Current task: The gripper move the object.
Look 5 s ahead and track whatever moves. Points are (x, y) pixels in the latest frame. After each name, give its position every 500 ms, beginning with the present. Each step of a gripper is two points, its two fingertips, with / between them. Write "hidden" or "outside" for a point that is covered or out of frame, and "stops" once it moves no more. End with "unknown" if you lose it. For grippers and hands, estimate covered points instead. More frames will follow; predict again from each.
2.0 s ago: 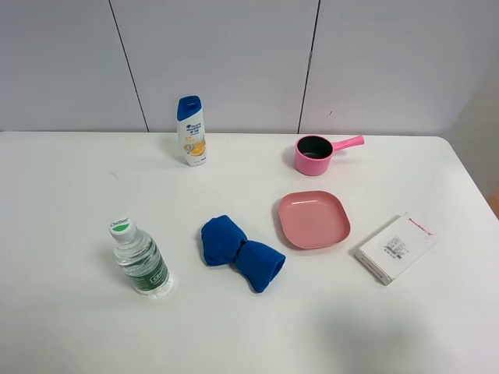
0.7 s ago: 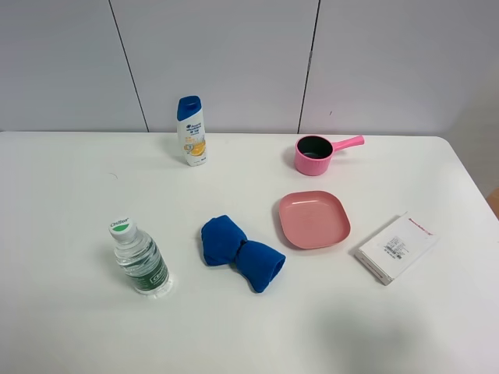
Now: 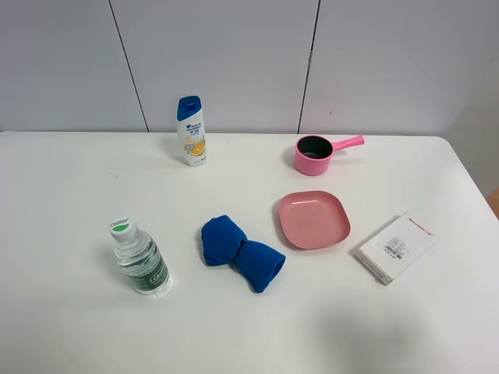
rolled blue towel: (241, 252) (241, 252) (241, 252) (241, 252) (241, 252) (241, 252) (241, 252) (241, 252) (241, 252) (241, 252) (240, 238)
black robot gripper: outside (6, 195)/(9, 176) (94, 186)/(102, 174) (154, 185)/(162, 175) (186, 215)/(194, 209) (198, 223)/(210, 213) (205, 236)/(232, 201) (213, 254)/(248, 206) (221, 270)/(253, 225) (225, 277)/(255, 233) (228, 259)/(249, 223)

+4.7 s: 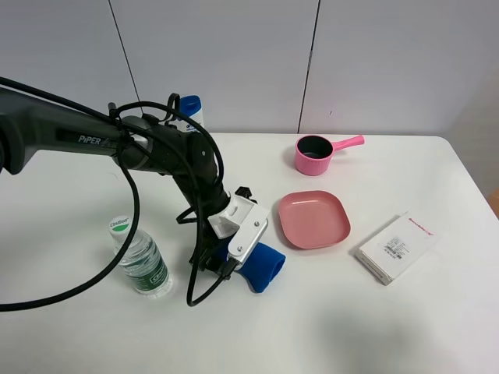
rolled blue towel: (241, 252) (239, 229) (237, 207) (205, 148) (142, 103) (87, 103) (103, 138) (113, 166) (115, 177) stops
black robot gripper: (226, 277)/(255, 235) (229, 249)/(246, 217) (232, 220)/(238, 200) (205, 161)/(205, 144) (151, 116)/(144, 100) (99, 113)/(88, 100) (113, 145)/(100, 134) (122, 173)/(109, 162) (128, 180)/(109, 168) (131, 166)/(94, 149) (116, 137)/(75, 121)

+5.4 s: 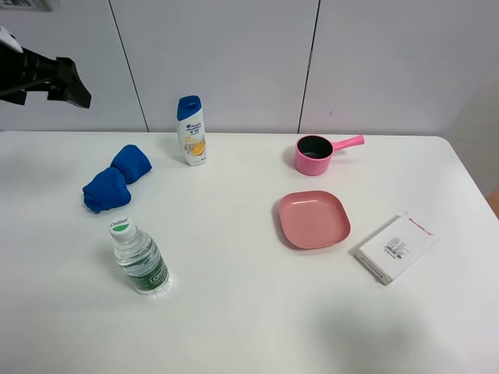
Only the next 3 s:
black robot gripper: (88, 105)/(42, 88) (6, 104)/(2, 87) outside outside outside outside outside

